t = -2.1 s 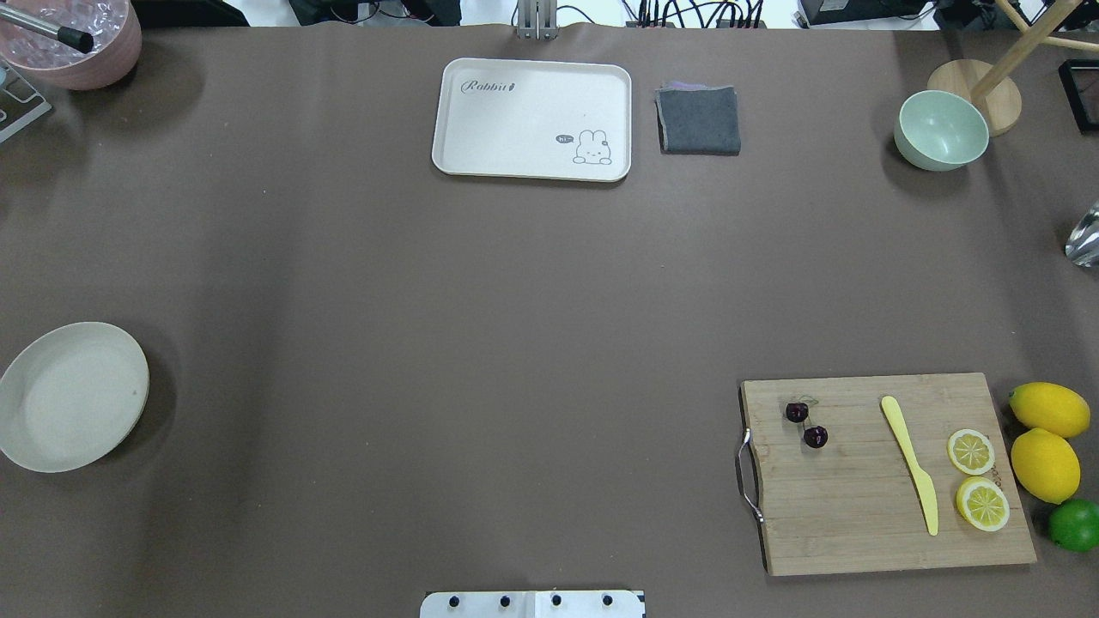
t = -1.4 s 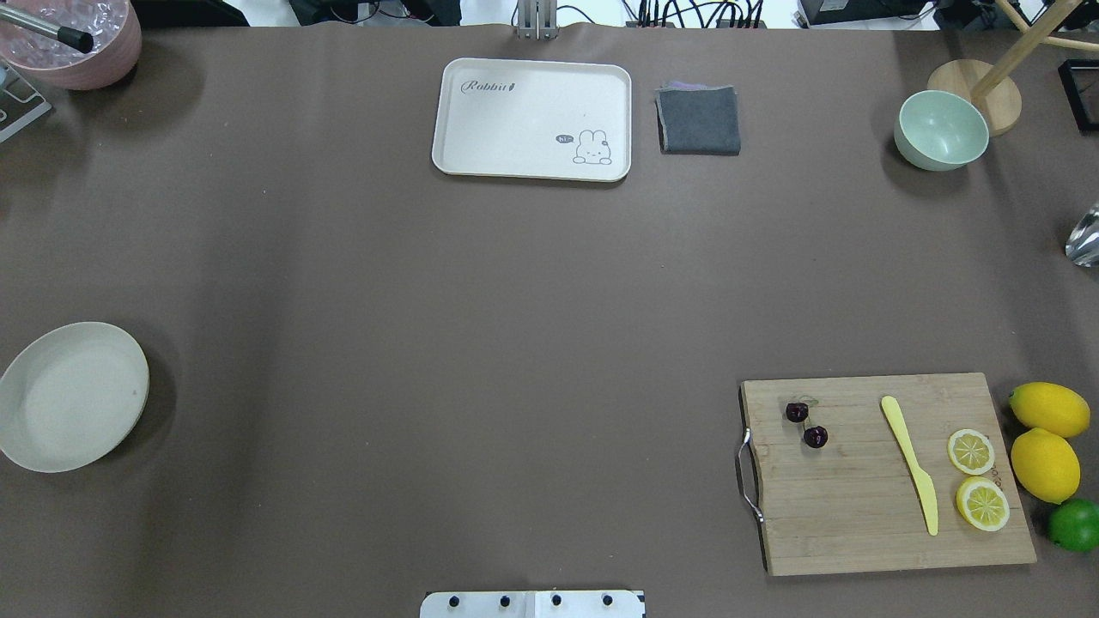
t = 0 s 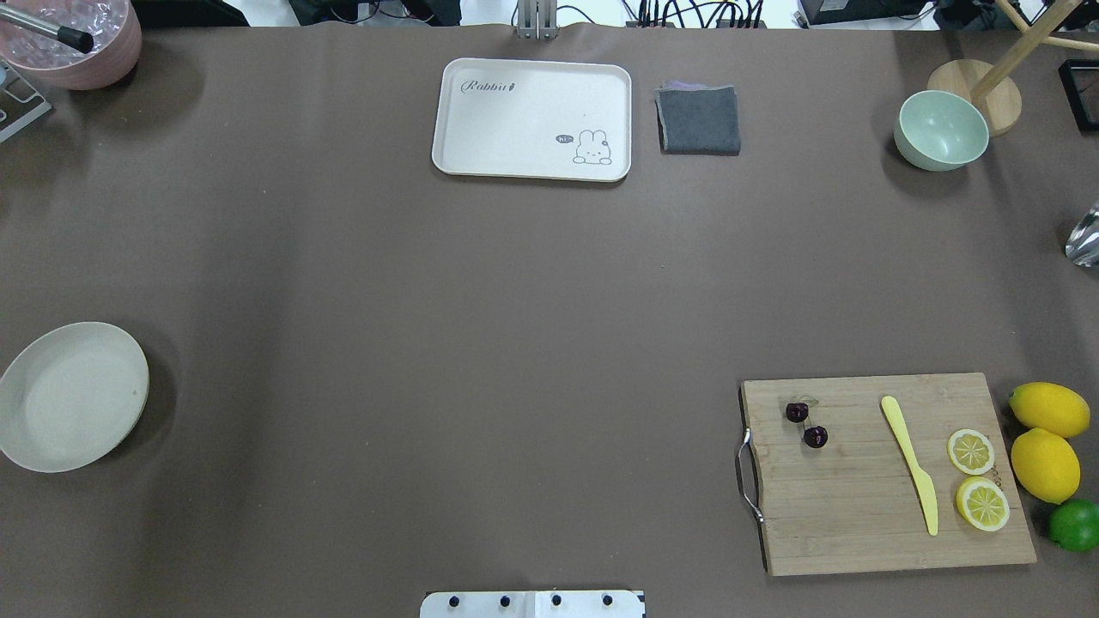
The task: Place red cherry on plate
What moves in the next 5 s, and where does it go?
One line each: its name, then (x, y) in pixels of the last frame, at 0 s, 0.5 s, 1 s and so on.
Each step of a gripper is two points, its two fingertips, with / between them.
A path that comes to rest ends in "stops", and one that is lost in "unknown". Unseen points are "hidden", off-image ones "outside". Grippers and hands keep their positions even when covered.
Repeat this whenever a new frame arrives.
robot's left gripper: outside outside outside outside outside outside outside outside outside outside/(7, 379) outside/(18, 386)

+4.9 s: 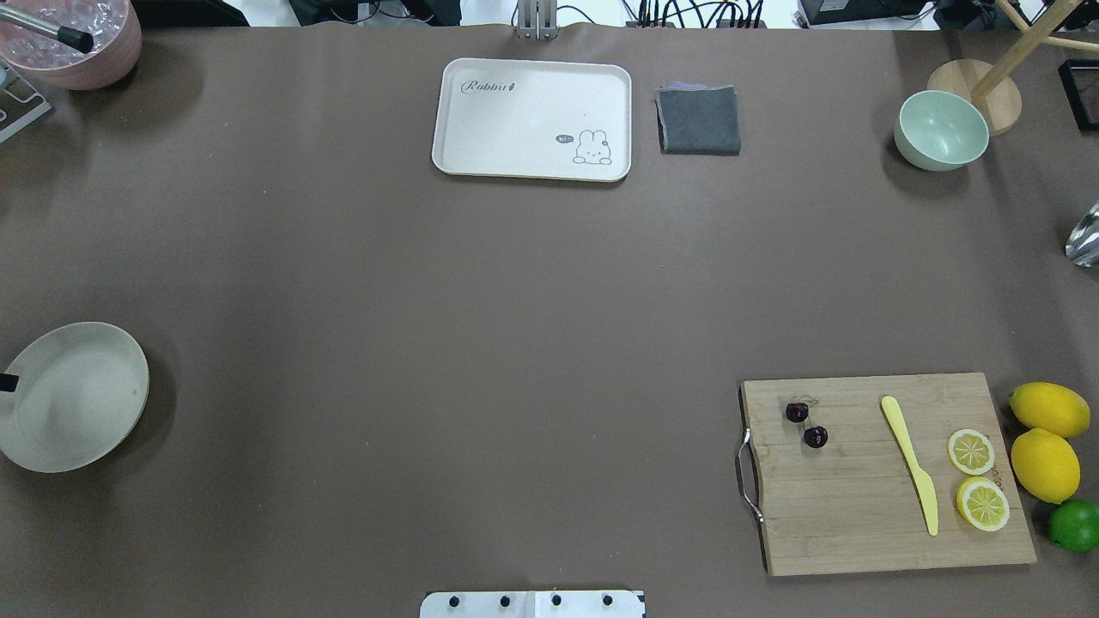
round cream plate: (72, 397) (73, 396) (76, 393) (92, 346) (158, 253) (356, 256) (450, 282) (497, 319) (536, 348) stops
robot's left gripper: outside/(15, 386) (0, 380)/(29, 384) (20, 381)/(22, 382) (22, 343)/(24, 343) (89, 253)/(91, 253) (284, 261)/(286, 261) (435, 309)/(437, 309) (464, 350)/(467, 349) (434, 328)/(468, 321) (375, 270)/(434, 267) (363, 258)/(423, 256)
robot's right gripper: outside outside outside outside outside outside outside outside outside (979, 305)/(1033, 289) (842, 374)/(901, 363)

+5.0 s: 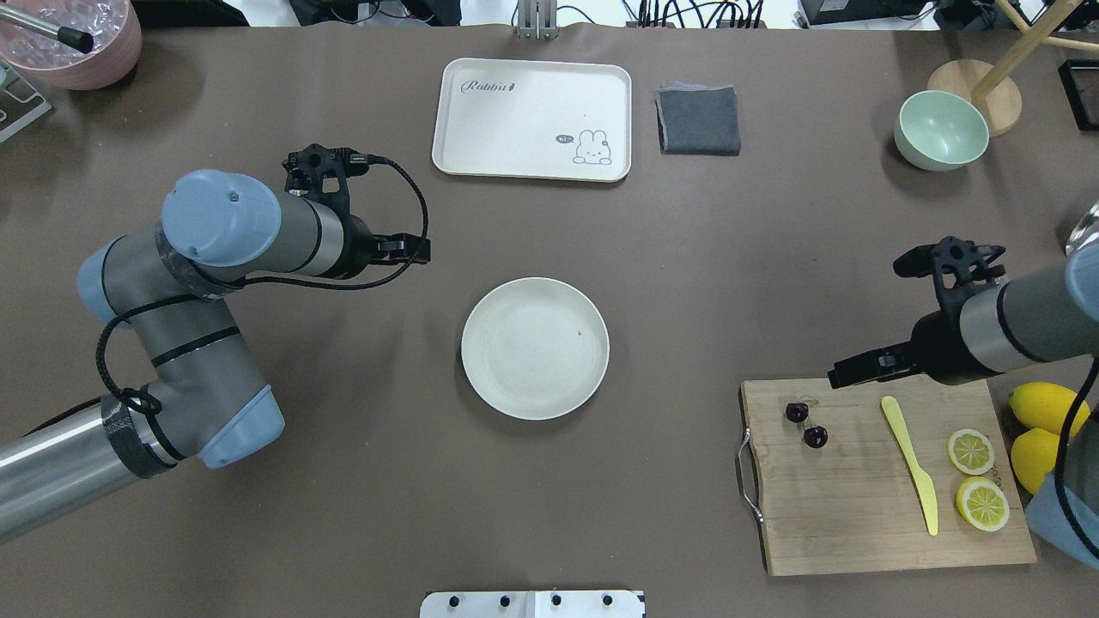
pair of dark red cherries: (807, 424) (807, 424) (807, 424) (804, 419) (801, 414) (745, 396) (640, 366) (561, 347) (539, 357) stops
robot's left gripper: (363, 258)/(423, 256) (364, 257)/(424, 254) (365, 256)/(425, 253) (365, 256)/(425, 253) (367, 257)/(427, 254) (366, 255)/(426, 253) (359, 252)/(419, 248) (351, 246)/(411, 242) (349, 246)/(409, 242) (344, 244)/(403, 240) (302, 219)/(361, 219)
robot's right gripper: (837, 377)/(896, 366) (775, 400)/(834, 390) (770, 407)/(822, 397) (779, 410)/(814, 404) (786, 407)/(802, 404) (755, 374)/(773, 373) (630, 346)/(649, 344) (542, 325)/(559, 324) (525, 342)/(542, 341) (517, 337)/(565, 336) (644, 247)/(715, 243)

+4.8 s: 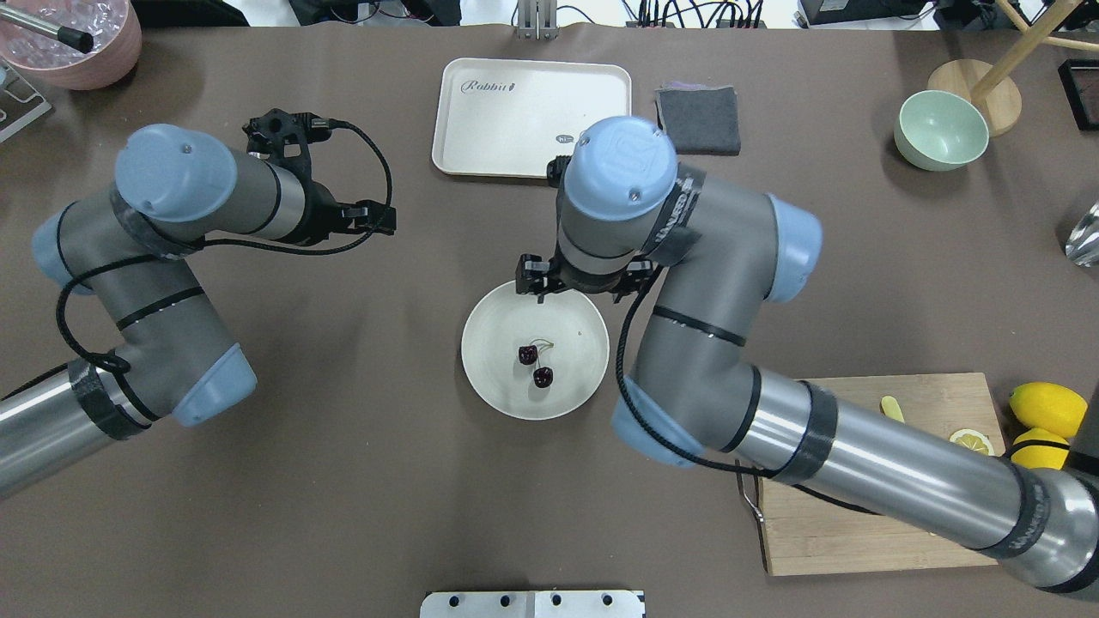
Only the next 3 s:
robot's left gripper: (330, 231)/(389, 228) (264, 201)/(323, 205) (103, 149)/(163, 161) outside outside outside outside
robot's right gripper: (548, 297)/(614, 296) (783, 207)/(854, 197) (1063, 192)/outside outside outside outside outside

